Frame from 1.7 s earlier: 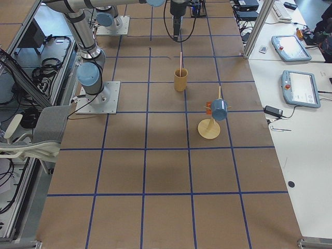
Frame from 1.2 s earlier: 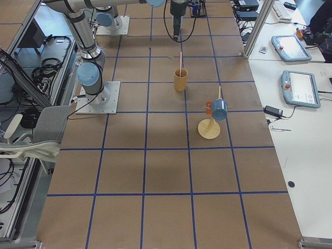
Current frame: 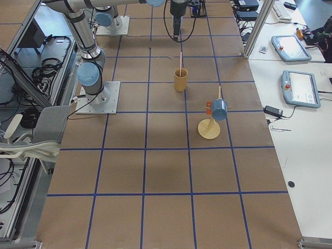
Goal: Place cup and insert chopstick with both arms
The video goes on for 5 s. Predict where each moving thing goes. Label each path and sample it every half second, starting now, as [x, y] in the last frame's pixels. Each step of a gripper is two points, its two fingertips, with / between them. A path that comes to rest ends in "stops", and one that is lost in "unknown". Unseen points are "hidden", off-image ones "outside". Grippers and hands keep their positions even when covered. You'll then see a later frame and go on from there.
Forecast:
left gripper: [176, 42]/[176, 38] [176, 42]/[176, 38] [176, 42]/[176, 38] [176, 43]/[175, 39] [176, 44]/[174, 40] [176, 44]/[174, 40] [178, 46]/[175, 43] [179, 50]/[177, 47] [181, 53]/[178, 50] [182, 55]/[179, 52] [182, 56]/[180, 54]

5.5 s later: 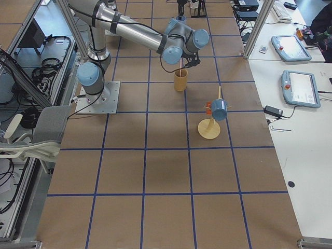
pink chopstick: [181, 68] [181, 68] [184, 65] [189, 61] [193, 56] [196, 41] [199, 26] hidden hidden hidden hidden
light blue cup: [181, 23] [187, 31] [190, 37] [193, 43] [195, 49] stops
tan wooden holder: [181, 80] [181, 80] [183, 80] [185, 80] stops
left gripper: [182, 57]/[180, 55] [182, 57]/[180, 55] [184, 53]/[183, 51] [188, 48]/[186, 47] [191, 43]/[189, 42] [194, 29]/[192, 28] [197, 15]/[195, 14] [197, 17]/[194, 15] [194, 27]/[192, 26] [193, 32]/[190, 31] [192, 34]/[190, 32]
right gripper: [180, 20]/[181, 17] [186, 26]/[188, 23] outside outside outside outside outside outside outside outside outside

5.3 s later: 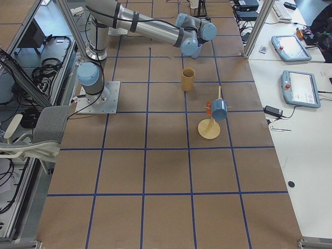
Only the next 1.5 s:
left gripper: [192, 36]/[189, 34] [188, 39]/[186, 37] [184, 42]/[182, 39] [181, 45]/[179, 42]

